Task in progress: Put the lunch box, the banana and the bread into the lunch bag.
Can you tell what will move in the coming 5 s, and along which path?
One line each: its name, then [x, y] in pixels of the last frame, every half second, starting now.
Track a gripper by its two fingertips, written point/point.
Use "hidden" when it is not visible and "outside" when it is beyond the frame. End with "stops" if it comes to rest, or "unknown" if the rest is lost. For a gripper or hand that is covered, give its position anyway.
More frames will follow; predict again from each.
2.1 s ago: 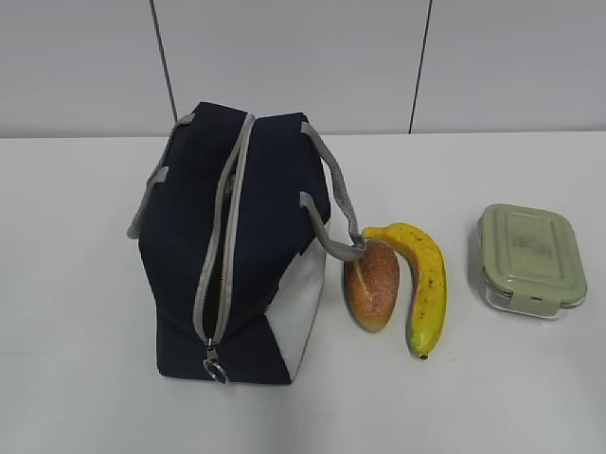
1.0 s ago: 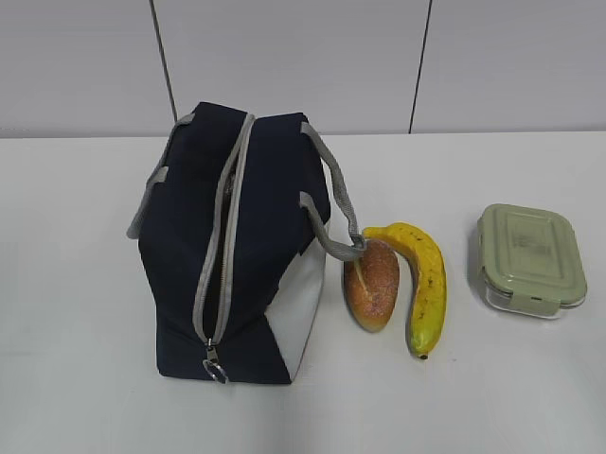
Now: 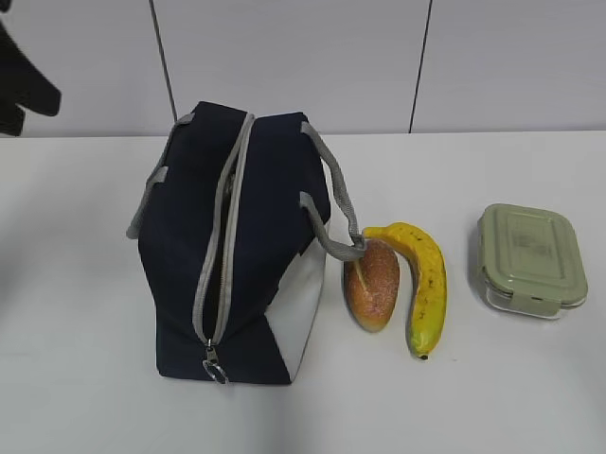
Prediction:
robot's left gripper: [16, 127]/[45, 111] [149, 142]/[189, 133] [162, 175]/[201, 172] [184, 168]/[184, 168] stops
robot's right gripper: outside outside outside outside outside outside outside [598, 299]/outside [586, 275]/outside [587, 248]/outside [584, 242]/outside

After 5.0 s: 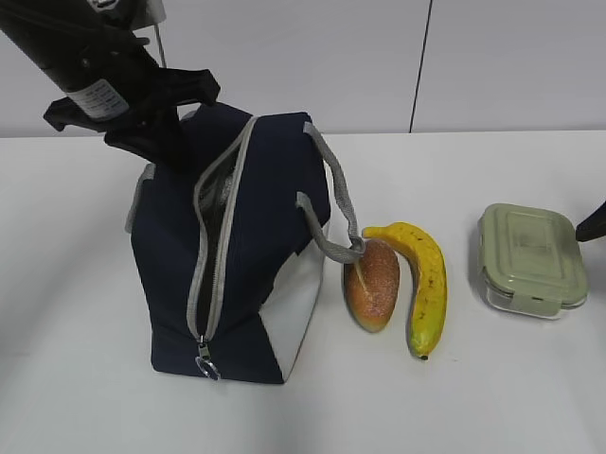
navy lunch bag: [233, 244] [233, 244] [233, 244] [233, 244] [233, 244] [237, 243] [251, 238] [252, 237] [255, 238] [259, 238] [261, 238]
green-lidded lunch box: [532, 260] [532, 260] [532, 260] [513, 240] [493, 220] [476, 174] [392, 59] [306, 90] [292, 130] [279, 170] [264, 210]
brown bread roll: [371, 285] [371, 285] [371, 285] [371, 285] [371, 285] [371, 285] [371, 285] [371, 285] [376, 285] [380, 285] [383, 286]
robot's left gripper: [188, 168]/[189, 168] [187, 168]/[188, 168] [188, 168]/[188, 168] [187, 168]/[187, 168] [187, 168]/[187, 168] [197, 167]/[197, 167] [219, 156]/[219, 156] [220, 152]/[220, 151] stops
robot's right gripper: [586, 241]/outside [565, 255]/outside [546, 253]/[584, 281] [523, 253]/[552, 284] [519, 242]/[535, 265] [501, 178]/[510, 203] [425, 60]/[433, 91] [339, 77]/[354, 110] [346, 146]/[369, 170] [313, 178]/[339, 200] [273, 191]/[297, 213]

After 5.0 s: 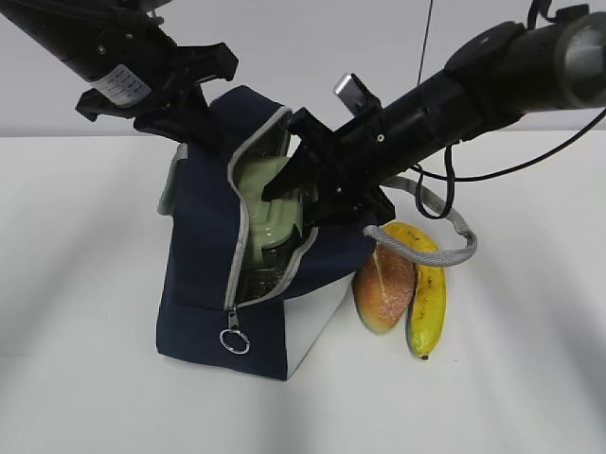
navy lunch bag: [261, 238] [258, 239] [256, 239] [255, 237] [249, 237] [242, 238] [236, 238] stops
green-lidded lunch box: [264, 210] [261, 237] [259, 244] [257, 251] [251, 255] [244, 256] stops
yellow banana: [421, 281] [421, 281] [421, 281] [421, 281] [421, 281] [421, 281] [421, 281] [421, 283] [424, 285] [404, 261] [332, 187]
brown bread roll: [383, 286] [384, 285] [383, 285] [380, 285] [374, 285] stops
robot's left gripper: [221, 147]/[221, 147] [222, 147]/[222, 147] [221, 147]/[222, 147] [221, 149]/[221, 149] [205, 157]/[205, 157] [183, 159]/[183, 159] [161, 160]/[161, 160] [155, 162]/[156, 162] stops
robot's right gripper: [273, 191]/[297, 213] [271, 226]/[295, 245] [266, 229]/[294, 251] [275, 190]/[303, 206] [388, 180]/[424, 182] [436, 230]/[475, 228] [423, 253]/[459, 250] [415, 258]/[451, 253] [405, 276]/[440, 271] [447, 260]/[474, 253] [392, 94]/[421, 96]

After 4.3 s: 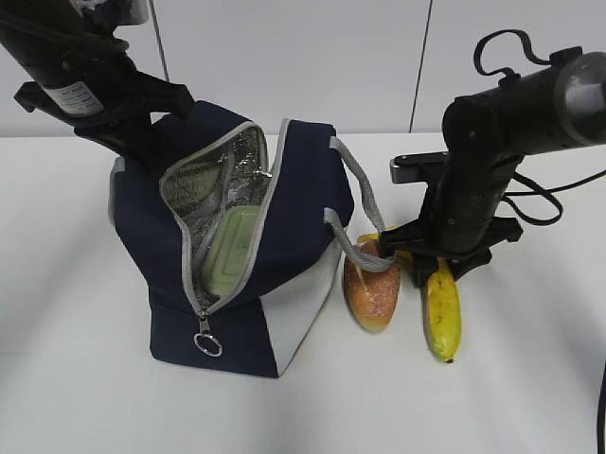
yellow banana: [430, 288] [358, 213] [286, 139] [265, 131] [298, 189] [302, 192] [279, 203] [255, 208] [251, 218] stops
robot's right gripper: [417, 280]/[443, 276] [444, 143]/[474, 138] [293, 67]/[319, 85] [250, 135]/[274, 151] [293, 185]/[319, 191] [298, 187]/[324, 192] [280, 204]/[306, 214] [250, 179]/[281, 199] [262, 164]/[307, 183] [364, 206]/[417, 211] [382, 285]/[434, 288]

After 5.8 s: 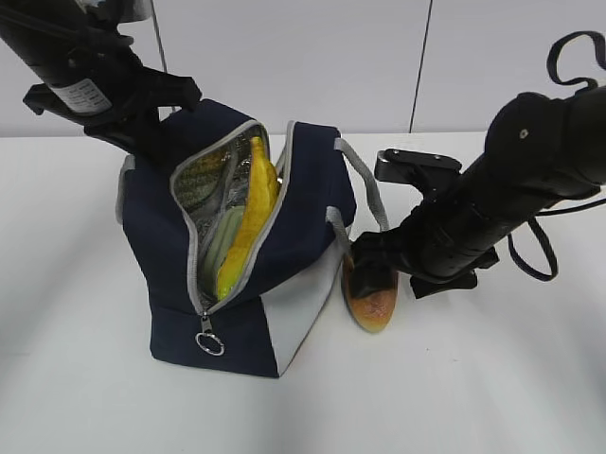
navy lunch bag: [237, 238] [235, 238] [236, 238] [236, 238] [236, 238] [236, 238] [236, 238] [236, 238] [235, 238] [239, 236] [272, 222]
yellow banana: [252, 221] [251, 220] [251, 220] [251, 220] [251, 220] [251, 220] [251, 220] [251, 220] [251, 220] [256, 218] [285, 202]
brown bread roll: [369, 285] [367, 286] [406, 320] [339, 244] [273, 168] [239, 166] [206, 217] [206, 217] [207, 217] [218, 212] [239, 203]
robot's left gripper: [165, 160]/[165, 160] [165, 160]/[165, 160] [164, 160]/[164, 160] [163, 161]/[164, 161] [164, 161]/[164, 161] [165, 161]/[165, 161] [165, 161]/[165, 161] [165, 161]/[165, 161] [165, 161]/[165, 161] [171, 160]/[171, 160] [241, 136]/[241, 136]
robot's right gripper: [357, 291]/[410, 287] [348, 285]/[390, 282] [386, 316]/[422, 305] [408, 244]/[448, 233] [265, 132]/[301, 154] [227, 138]/[269, 169] [224, 141]/[269, 171] [301, 126]/[343, 145] [305, 167]/[344, 184] [314, 183]/[325, 188] [333, 171]/[334, 171]

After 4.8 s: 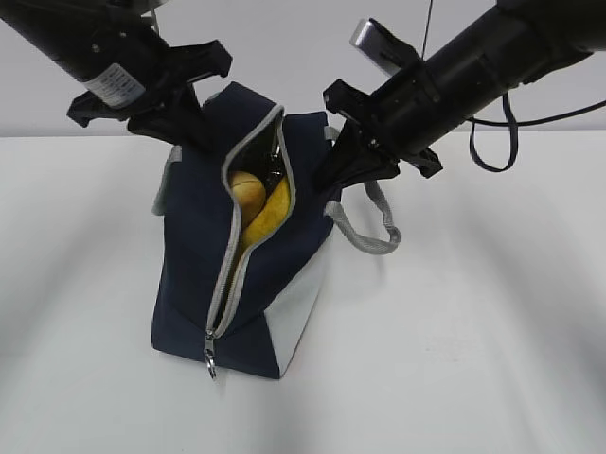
navy lunch bag: [246, 234] [323, 199] [335, 209] stops
yellow banana: [265, 214] [326, 180] [337, 185] stops
robot's left gripper: [210, 151]/[210, 151] [292, 121]/[293, 121] [316, 138]/[316, 137] [281, 159]/[315, 146] [275, 134]/[306, 130] [263, 179]/[290, 181] [254, 182]/[280, 185] [254, 182]/[280, 185] [250, 185]/[276, 189] stops
robot's right gripper: [320, 186]/[321, 187] [370, 130]/[371, 130] [380, 148]/[381, 148] [363, 137]/[393, 140] [399, 149]/[432, 150] [382, 280]/[406, 269] [383, 353]/[403, 329] [354, 400]/[369, 369] [328, 389]/[344, 358] [324, 367]/[339, 340] [332, 345]/[335, 340]

